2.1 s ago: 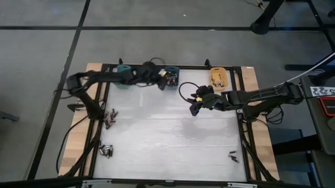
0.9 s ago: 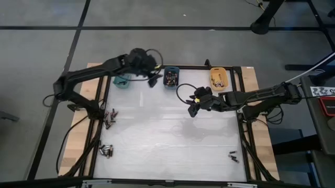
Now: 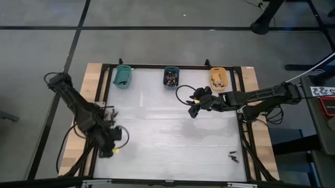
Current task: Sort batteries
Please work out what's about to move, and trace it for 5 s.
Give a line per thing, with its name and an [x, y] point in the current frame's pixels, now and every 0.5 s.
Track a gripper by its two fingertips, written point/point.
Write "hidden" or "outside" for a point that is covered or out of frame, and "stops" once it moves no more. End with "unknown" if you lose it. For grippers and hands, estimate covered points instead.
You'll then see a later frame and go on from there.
robot's left gripper: [115, 139]/[114, 146] [111, 150]/[109, 157] [113, 149]/[111, 160] [115, 148]/[113, 160] [115, 148]/[113, 160] [115, 148]/[113, 159] [113, 148]/[112, 159] [111, 148]/[111, 159] [111, 149]/[111, 159] [115, 149]/[114, 157] [129, 129]/[129, 137]

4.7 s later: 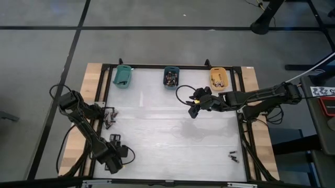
dark battery: [236, 160] [236, 160] [236, 160] [236, 160] [236, 160] [236, 160] hidden hidden hidden hidden [232, 175]
robot's left gripper: [119, 148]/[118, 156] [138, 121]/[138, 129] [164, 84]/[167, 90] [172, 73]/[176, 79] [172, 70]/[176, 77] [153, 79]/[155, 89] [145, 88]/[149, 97] stops
robot's right gripper: [186, 102]/[189, 98] [186, 102]/[189, 98] [186, 102]/[189, 98] [186, 102]/[189, 99] [186, 103]/[189, 99] [195, 127]/[197, 123] [232, 151]/[233, 145] [234, 157]/[233, 151] [232, 155]/[232, 149] [229, 148]/[229, 147] [220, 144]/[220, 144]

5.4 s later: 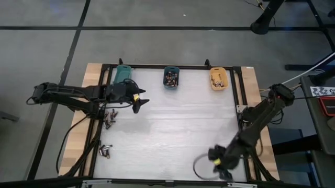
dark battery: hidden hidden hidden [210, 170] [210, 170] [210, 170] hidden [224, 147] [229, 140] [233, 134] [234, 133]
robot's right gripper: [213, 171]/[213, 171] [211, 184]/[211, 184] [210, 182]/[210, 182] [212, 169]/[212, 169] [219, 177]/[219, 177] [210, 173]/[210, 173] [214, 156]/[214, 156] outside outside [231, 185]/[231, 185] [219, 165]/[219, 165]

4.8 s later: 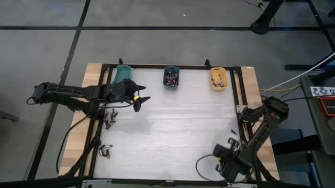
dark battery: [234, 133] [234, 133] [233, 134] [231, 136] [230, 138] hidden hidden hidden [221, 151] hidden hidden
dark battery with silver end: hidden hidden [209, 126] [204, 114] [200, 106] [198, 101] [196, 97] [195, 95] stops
dark battery: hidden hidden hidden hidden hidden hidden hidden hidden [194, 139] [190, 135] [187, 131]
robot's right gripper: [222, 156]/[222, 156] [224, 164]/[224, 164] [237, 160]/[237, 158] [235, 159]/[234, 151] [231, 164]/[230, 157] [229, 157]/[228, 155] [214, 149]/[214, 149] [198, 139]/[198, 138] [216, 152]/[216, 150] [213, 159]/[217, 153] [216, 160]/[218, 158]

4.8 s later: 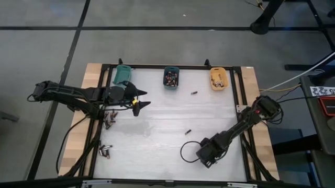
dark battery: [188, 132] [186, 129] [183, 127] [182, 125] [181, 124] stops
robot's left gripper: [147, 93]/[151, 101] [147, 92]/[151, 101] [147, 93]/[151, 102] [147, 93]/[151, 101] [142, 96]/[147, 102] [143, 97]/[149, 102] [139, 89]/[147, 91] [138, 92]/[144, 96] [142, 94]/[145, 98] [144, 98]/[144, 99] [140, 92]/[141, 92]
robot's right gripper: [214, 161]/[218, 157] [213, 156]/[214, 155] [202, 138]/[203, 138] [182, 101]/[182, 101] [187, 94]/[189, 92] [187, 92]/[190, 89] [183, 79]/[184, 76] [183, 73]/[185, 70] stops

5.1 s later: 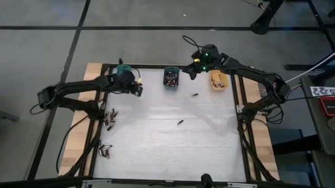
robot's left gripper: [137, 88]/[138, 89] [123, 78]/[124, 78] [118, 78]/[121, 78] [131, 74]/[134, 74] [154, 85]/[155, 90] [170, 109]/[170, 115] [171, 115]/[171, 120] [178, 116]/[180, 120] [180, 121]/[183, 125] [177, 124]/[178, 124] [179, 123]/[179, 123]
robot's right gripper: [182, 70]/[184, 68] [182, 71]/[184, 68] [182, 71]/[184, 68] [182, 71]/[184, 69] [186, 77]/[188, 74] [195, 94]/[197, 91] [198, 106]/[200, 102] [203, 111]/[205, 106] [206, 108]/[207, 104] stops

